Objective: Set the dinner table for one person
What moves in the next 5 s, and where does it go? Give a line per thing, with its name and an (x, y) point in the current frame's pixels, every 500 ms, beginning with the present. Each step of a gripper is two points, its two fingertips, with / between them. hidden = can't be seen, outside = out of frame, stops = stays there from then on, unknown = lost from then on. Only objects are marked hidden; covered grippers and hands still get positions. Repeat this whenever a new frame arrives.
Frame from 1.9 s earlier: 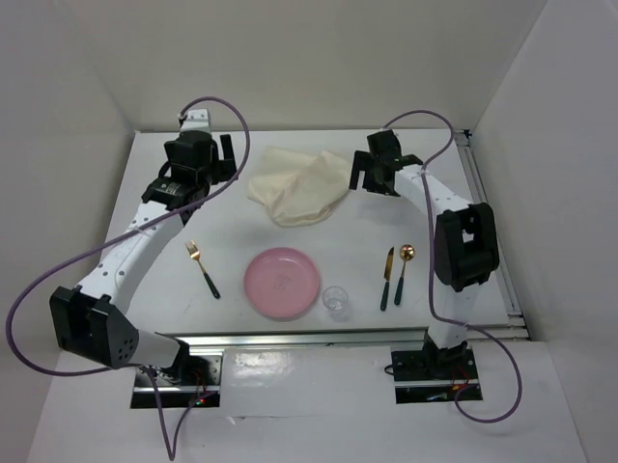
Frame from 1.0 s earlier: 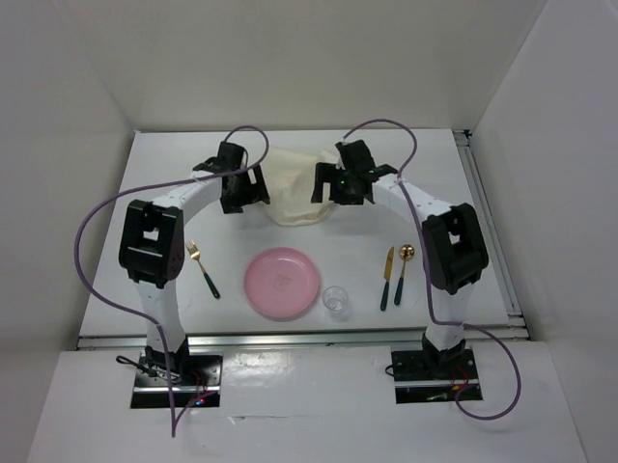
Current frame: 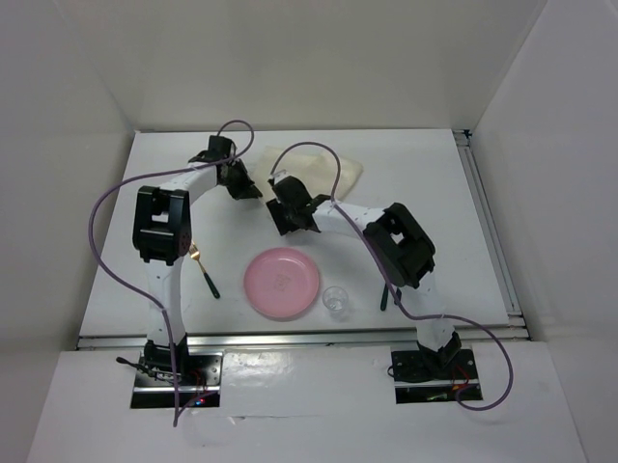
cream cloth placemat: (306, 182) (302, 180) (291, 175) (296, 196) (296, 196) (296, 196) (299, 196) (297, 167) (315, 158) (315, 170) (313, 137)
robot's left gripper: (260, 195)/(260, 195) (254, 180)/(254, 180) (243, 160)/(251, 155) (221, 171)/(236, 164) (230, 224)/(248, 215) (243, 209)/(261, 200) (261, 204)/(261, 204) (249, 145)/(249, 145) (225, 120)/(225, 120) (228, 120)/(228, 120) (234, 92)/(234, 92)
robot's right gripper: (282, 227)/(296, 219) (314, 176)/(314, 176) (358, 167)/(361, 169) (369, 197)/(385, 204) (364, 190)/(385, 199) (366, 187)/(388, 198) (363, 196)/(374, 202) (372, 157)/(372, 157) (403, 115)/(403, 115) (401, 116)/(401, 116) (390, 93)/(390, 93)

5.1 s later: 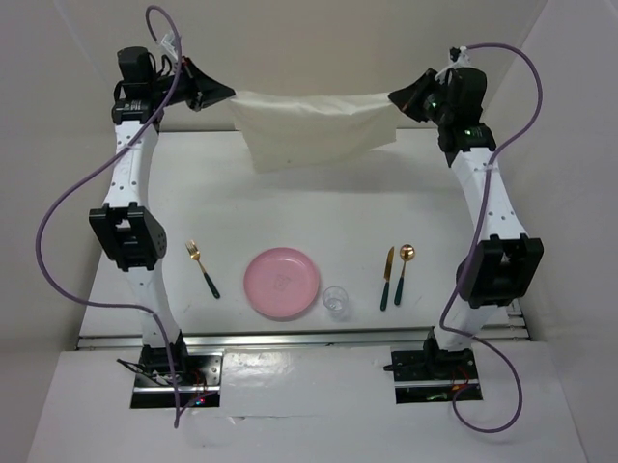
cream cloth placemat: (313, 128) (315, 202) (313, 207) (313, 207) (313, 207) (313, 207) (311, 201) (310, 191) (315, 191) (316, 196) (316, 197)
robot's left gripper: (233, 92)/(233, 92) (232, 202)/(242, 190) (212, 190)/(226, 181) (223, 181)/(238, 173) (230, 184)/(245, 177) (245, 179)/(245, 179) (243, 156)/(243, 156) (248, 143)/(248, 143) (255, 148)/(265, 140) (233, 167)/(252, 153) (223, 218)/(244, 206)
robot's right gripper: (392, 96)/(392, 96) (380, 215)/(398, 226) (393, 182)/(398, 185) (378, 167)/(389, 173) (371, 165)/(382, 170) (371, 168)/(371, 168) (372, 161)/(372, 161) (386, 148)/(386, 148) (395, 149)/(395, 149) (389, 164)/(406, 174) (384, 210)/(400, 224)

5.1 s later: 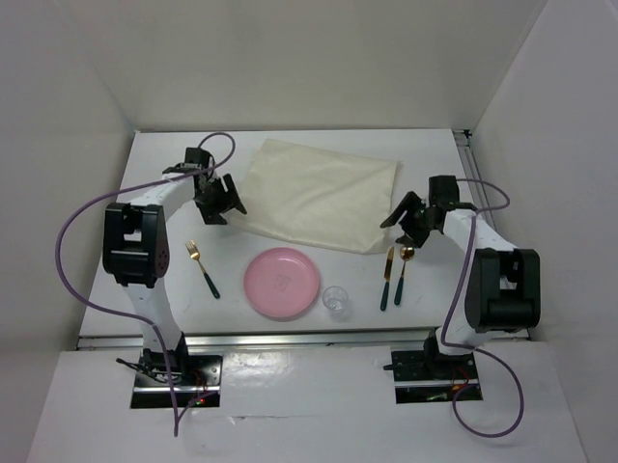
cream cloth placemat: (316, 197) (316, 197) (316, 197) (314, 195) (301, 187) (299, 198) (304, 202) stops
robot's left gripper: (225, 222)/(244, 212) (235, 225)/(235, 225) (235, 224)/(235, 224) (234, 225)/(234, 225) (228, 224)/(228, 224) (226, 242)/(226, 242) (229, 243)/(229, 243) (211, 239)/(235, 225) (190, 200)/(219, 188) (187, 201)/(216, 190) (184, 203)/(214, 191)
robot's right gripper: (383, 225)/(397, 240) (374, 235)/(386, 251) (377, 248)/(378, 250) (376, 250)/(378, 252) (367, 228)/(367, 228) (372, 239)/(372, 239) (376, 248)/(376, 248) (373, 236)/(389, 249) (335, 206)/(358, 210) (305, 259)/(324, 256) (309, 271)/(311, 270)

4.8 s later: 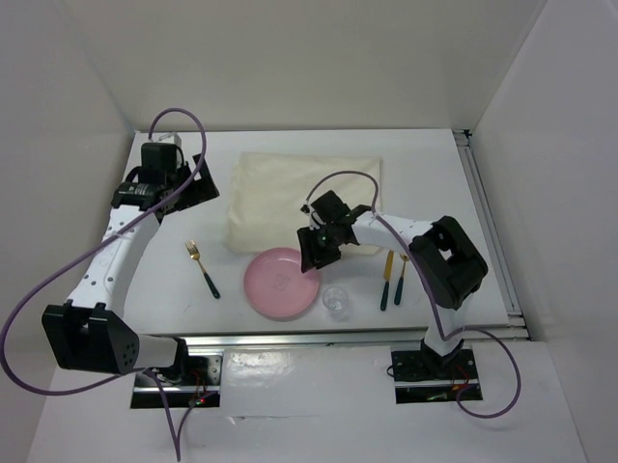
pink plate: (282, 283) (270, 256) (281, 201) (298, 194) (298, 196) (297, 198) (301, 203) stops
gold fork with green handle: (203, 269) (203, 269) (203, 269) (203, 269) (203, 269) (203, 269) (203, 269) (203, 269) (197, 264) (241, 207) (254, 205)
robot's left gripper: (186, 202)/(216, 191) (182, 204)/(212, 192) (194, 226)/(223, 215) (209, 260)/(238, 249) (197, 267)/(224, 251) (192, 274)/(218, 257) (192, 277)/(218, 260) (196, 282)/(216, 266) (203, 277)/(207, 275) (243, 197)/(247, 196) (250, 216)/(254, 216)
robot's right gripper: (303, 270)/(315, 267) (307, 264)/(307, 264) (313, 196)/(313, 196) (331, 197)/(331, 197) (326, 198)/(328, 199) (328, 201)/(328, 201) (328, 206)/(335, 208) (327, 185)/(349, 192) (343, 174)/(366, 182) (358, 192)/(380, 200) (380, 234)/(401, 245)

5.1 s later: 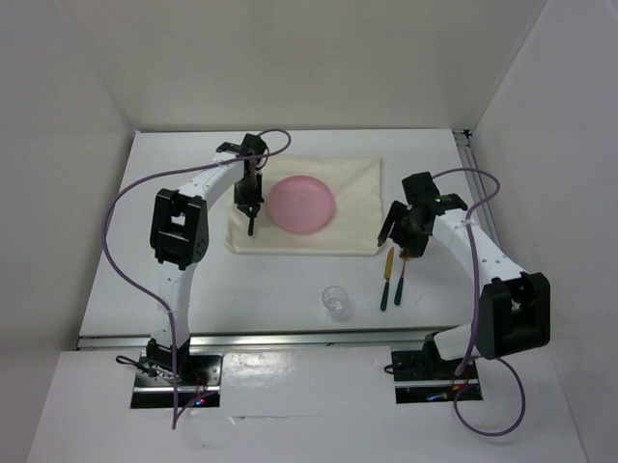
gold knife with green handle: (387, 279) (387, 278) (387, 278) (383, 248) (353, 197) (348, 203) stops
gold spoon with green handle: (403, 275) (404, 275) (406, 275) (409, 275) (409, 275) (409, 275) (409, 275) (409, 275) (409, 272) (403, 249) (373, 192)
robot's left gripper: (251, 215)/(254, 215) (251, 219)/(257, 218) (241, 201)/(266, 199) (238, 179)/(264, 176) (235, 186)/(261, 182) (234, 190)/(260, 186) (234, 190)/(260, 186) (235, 190)/(261, 186) (236, 190)/(261, 186) (236, 190)/(262, 186) (234, 211)/(259, 207)
robot's right gripper: (380, 244)/(401, 254) (378, 280)/(396, 290) (378, 292)/(388, 298) (378, 262)/(380, 263) (350, 212)/(353, 212) (345, 216)/(352, 217) (376, 217)/(388, 221) (392, 274)/(406, 283) (392, 288)/(405, 299) (395, 266)/(400, 269) (367, 210)/(372, 211)

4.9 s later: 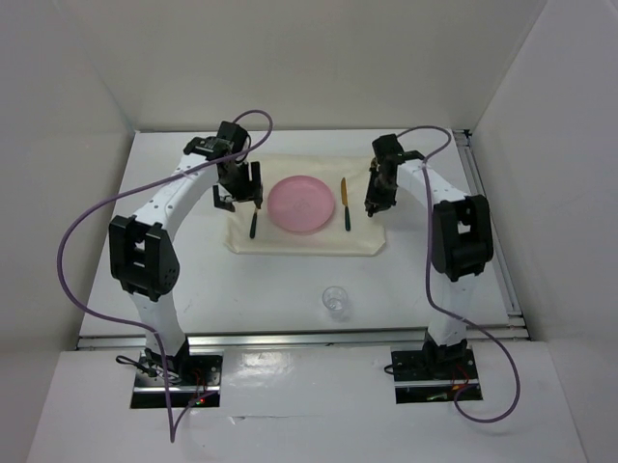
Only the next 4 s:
gold spoon with green handle: (375, 191) (364, 200) stops
clear drinking glass: (335, 300) (335, 300) (335, 300) (335, 300) (335, 287) (348, 176) (352, 163) stops
robot's left gripper: (234, 210)/(259, 206) (231, 211)/(257, 207) (230, 216)/(256, 212) (230, 216)/(256, 212) (229, 217)/(255, 214) (229, 218)/(255, 215) stops
robot's right gripper: (368, 209)/(374, 211) (359, 218)/(370, 219) (348, 219)/(368, 222) (334, 290)/(356, 289) (343, 294)/(343, 294) (359, 174)/(359, 174) (363, 165)/(363, 165) (364, 167)/(365, 167) (349, 155)/(375, 163)

